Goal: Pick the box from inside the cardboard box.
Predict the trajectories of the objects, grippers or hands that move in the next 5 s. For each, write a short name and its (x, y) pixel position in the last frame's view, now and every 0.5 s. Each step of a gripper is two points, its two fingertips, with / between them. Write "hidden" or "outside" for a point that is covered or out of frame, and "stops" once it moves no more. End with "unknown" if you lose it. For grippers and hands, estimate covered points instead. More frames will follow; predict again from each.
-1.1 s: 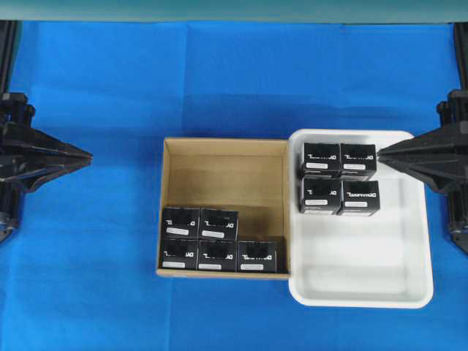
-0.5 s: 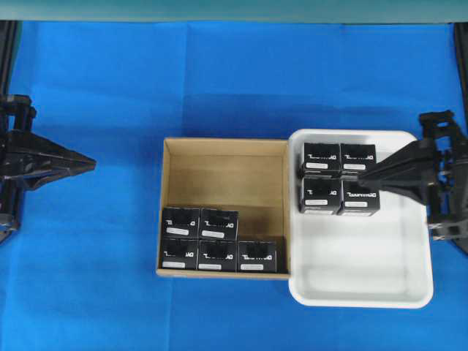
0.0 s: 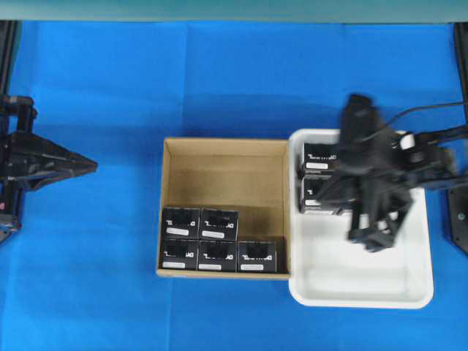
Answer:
small black box with white label: (219, 224) (219, 224) (219, 224) (219, 224) (219, 224) (219, 224) (219, 220) (219, 204) (218, 192) stops
robot's left gripper: (81, 157)/(81, 157) (84, 158)/(84, 159) (84, 158)/(84, 159) (85, 159)/(85, 159) (85, 161)/(85, 161) (85, 164)/(85, 164) stops
robot's right gripper: (319, 203)/(319, 202) (267, 208)/(267, 207) (235, 208)/(235, 202) (227, 232)/(228, 181) (218, 241)/(218, 192) (216, 245)/(216, 197) (215, 244)/(215, 197) (214, 222)/(215, 176) (215, 215)/(215, 170) (216, 226)/(210, 181) (213, 224)/(208, 180)

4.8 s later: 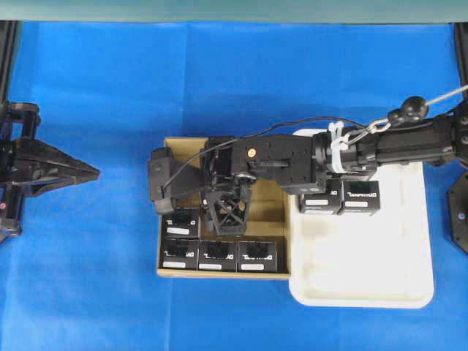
small black box with white label: (219, 193) (219, 198) (255, 198) (291, 198) (324, 202) (337, 222) (329, 227) (324, 230) (323, 232) stops
robot's left gripper: (86, 165)/(85, 165) (86, 165)/(85, 165) (84, 165)/(84, 165) (78, 164)/(78, 164) stops
robot's right gripper: (212, 225)/(207, 180) (213, 219)/(209, 192) (217, 198)/(217, 168) (263, 186)/(263, 152) (317, 221)/(317, 187) (326, 249)/(324, 218) (316, 253)/(315, 224) (316, 254)/(315, 225) (312, 255)/(311, 226) (307, 259)/(306, 221) (302, 257)/(300, 215)

